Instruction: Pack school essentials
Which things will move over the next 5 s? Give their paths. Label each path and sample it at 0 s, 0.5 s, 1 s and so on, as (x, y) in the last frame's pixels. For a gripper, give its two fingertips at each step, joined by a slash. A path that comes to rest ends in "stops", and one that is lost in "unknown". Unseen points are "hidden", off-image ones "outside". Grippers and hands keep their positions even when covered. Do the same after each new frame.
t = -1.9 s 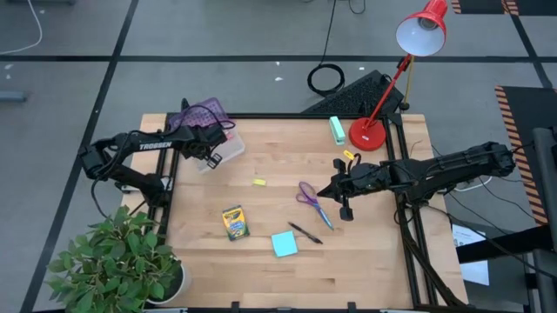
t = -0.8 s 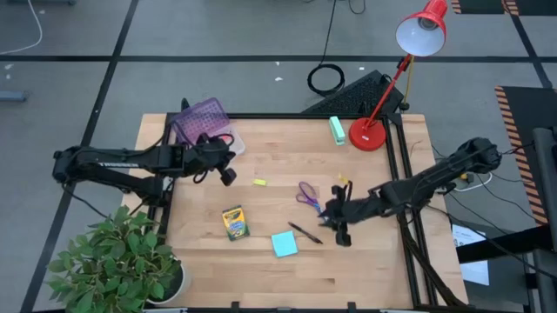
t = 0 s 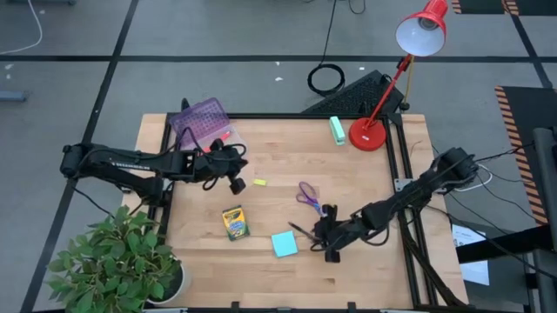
black pen: (305, 233) (305, 233) (304, 233) (302, 232) (302, 230) (301, 221) (297, 207) (298, 187) (298, 186) (298, 185) (296, 183)
robot's left gripper: (248, 161)/(248, 162) (249, 162)/(249, 164) (249, 162)/(250, 163) (250, 162)/(250, 163) (250, 163)/(251, 164) (256, 171)/(257, 174) (259, 168)/(262, 178) (265, 174)/(267, 185) (286, 178)/(289, 196) (290, 180)/(292, 190) (291, 184)/(291, 184)
robot's right gripper: (311, 243)/(310, 234) (310, 246)/(309, 232) (311, 243)/(310, 234) (311, 234)/(311, 232) (311, 231)/(311, 228) (308, 228)/(308, 225) (305, 207)/(304, 204) (306, 184)/(306, 182) stops

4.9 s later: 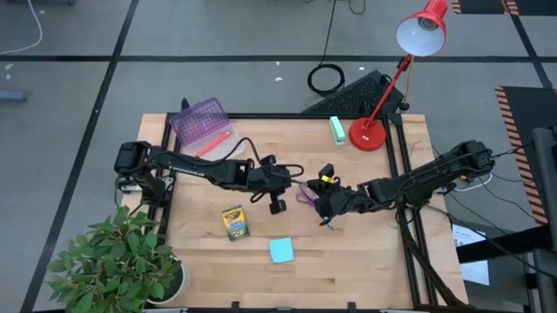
black pen: (296, 182) (294, 186) (292, 196) (287, 189) (284, 186) stops
robot's left gripper: (291, 185)/(291, 185) (288, 193)/(288, 194) (280, 192)/(277, 202) (283, 187)/(275, 193) (284, 188)/(275, 191) (278, 194)/(276, 195) (278, 195)/(277, 196) (279, 193)/(278, 194) (281, 192)/(280, 193) (287, 190)/(285, 194) (289, 187)/(283, 196)
robot's right gripper: (307, 184)/(307, 182) (307, 192)/(308, 181) (308, 210)/(308, 199) (316, 214)/(314, 204) (319, 211)/(317, 200) (320, 210)/(318, 199) (321, 210)/(319, 199) (321, 210)/(319, 199) (321, 210)/(319, 199) (320, 207)/(318, 196) (318, 202)/(317, 191)

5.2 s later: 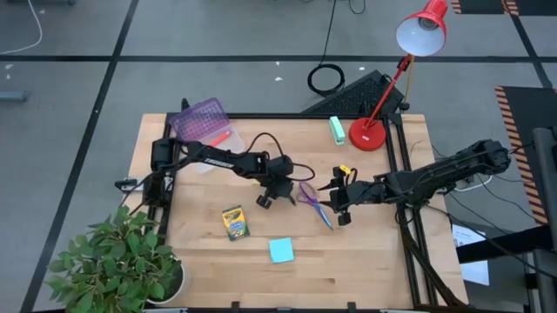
black pen: (283, 190) (284, 190) (283, 190) (281, 184) (279, 170) (278, 164) (277, 184) (277, 190) (277, 190) (277, 188) (276, 185)
robot's left gripper: (286, 190)/(283, 195) (285, 192)/(285, 193) (283, 192)/(283, 193) (286, 183)/(286, 185) (284, 163)/(284, 164) (278, 158)/(278, 159) (266, 152)/(267, 154) (273, 175)/(271, 185) (273, 183)/(270, 194) (271, 185)/(271, 187) (271, 185)/(271, 188)

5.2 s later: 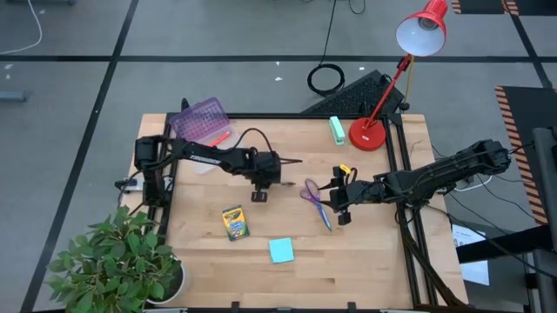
black pen: (275, 183) (267, 162) (246, 147) (228, 145) (222, 148) stops
robot's left gripper: (271, 181)/(270, 184) (264, 166)/(264, 169) (241, 142)/(242, 144) (218, 143)/(220, 145) (211, 145)/(213, 147) (209, 144)/(211, 147) (209, 140)/(213, 145) (236, 143)/(240, 148) (251, 177)/(255, 182) (264, 189)/(267, 195) (266, 189)/(268, 195)
robot's right gripper: (318, 201)/(317, 190) (318, 201)/(317, 190) (318, 201)/(317, 190) (318, 201)/(317, 190) (318, 200)/(317, 190) (318, 201)/(317, 190) (318, 201)/(317, 190) (318, 201)/(317, 190) (316, 199)/(318, 188) (316, 213)/(318, 197) (304, 206)/(306, 194)

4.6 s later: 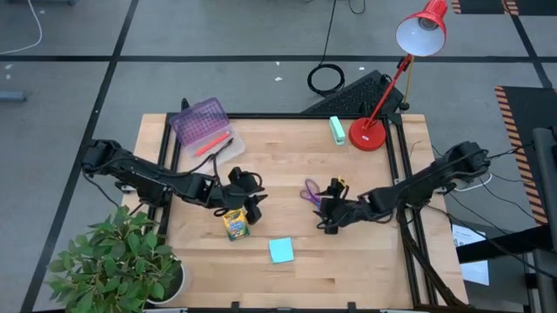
purple-handled scissors: (316, 202) (316, 202) (317, 202) (318, 202) (319, 204) (321, 206) (323, 209) (324, 216) (326, 224) (327, 229) (327, 230)
robot's left gripper: (265, 189)/(268, 195) (266, 189)/(268, 196) (266, 192)/(269, 199) (267, 192)/(269, 199) (267, 192)/(269, 198) (267, 192)/(269, 199) (268, 192)/(270, 198) (276, 202)/(277, 209) (287, 206)/(288, 223) (302, 215)/(301, 229) (309, 217)/(307, 227)
robot's right gripper: (312, 210)/(314, 195) (303, 207)/(304, 196) (300, 205)/(300, 197) (303, 203)/(304, 195) (306, 200)/(306, 200) (307, 204)/(307, 203) (308, 210)/(308, 209) (308, 221)/(308, 220) (310, 229)/(309, 228) (314, 237)/(313, 237) (314, 238)/(313, 237)

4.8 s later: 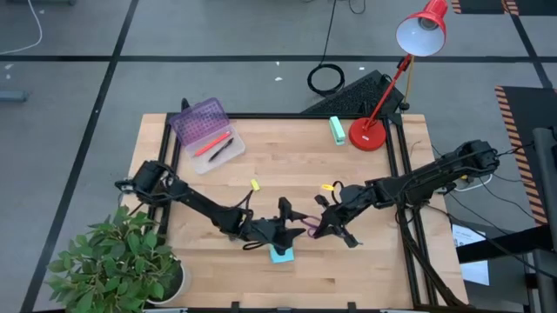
purple-handled scissors: (327, 231) (326, 228) (325, 225) (320, 218) (299, 193) (267, 170) (228, 157) (214, 157) (214, 154) (213, 149) (213, 148)
robot's left gripper: (308, 217)/(306, 230) (309, 222)/(308, 226) (309, 223)/(308, 225) (305, 216)/(304, 218) (286, 197)/(287, 200) (251, 169)/(252, 172) (220, 160)/(222, 162) (208, 160)/(209, 162) (209, 156)/(210, 158) (211, 151)/(212, 153) (211, 152)/(212, 154)
robot's right gripper: (314, 238)/(313, 237) (315, 239)/(314, 238) (313, 237)/(309, 228) (325, 219)/(322, 203) (342, 210)/(340, 193) (340, 197)/(340, 180) (339, 183)/(341, 167) stops

